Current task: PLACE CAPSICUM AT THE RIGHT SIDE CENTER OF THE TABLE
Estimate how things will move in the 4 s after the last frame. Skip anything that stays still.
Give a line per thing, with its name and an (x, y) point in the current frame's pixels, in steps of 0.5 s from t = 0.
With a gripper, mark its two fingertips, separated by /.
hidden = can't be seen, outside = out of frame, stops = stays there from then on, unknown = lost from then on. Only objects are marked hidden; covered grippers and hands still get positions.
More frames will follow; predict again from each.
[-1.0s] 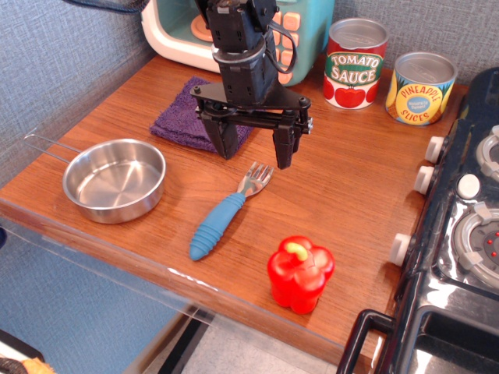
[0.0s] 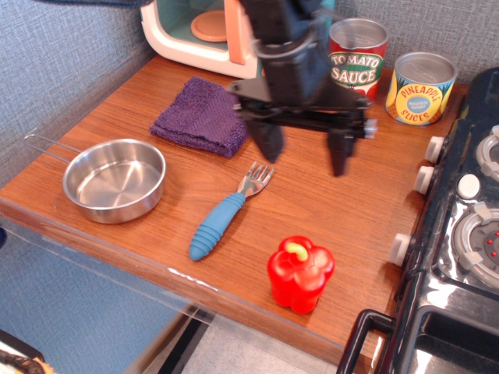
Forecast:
red toy capsicum: (300, 273) (300, 273) (300, 273) (306, 268) (313, 263) (322, 231) (330, 203) (342, 199) (342, 199)
black robot gripper: (271, 161)/(338, 175) (256, 227)/(323, 252) (245, 256)/(310, 283) (266, 262)/(308, 280) (276, 259)/(313, 275) (291, 233)/(309, 239) (295, 186)/(306, 189) (298, 167)/(310, 170) (306, 128)/(317, 129)

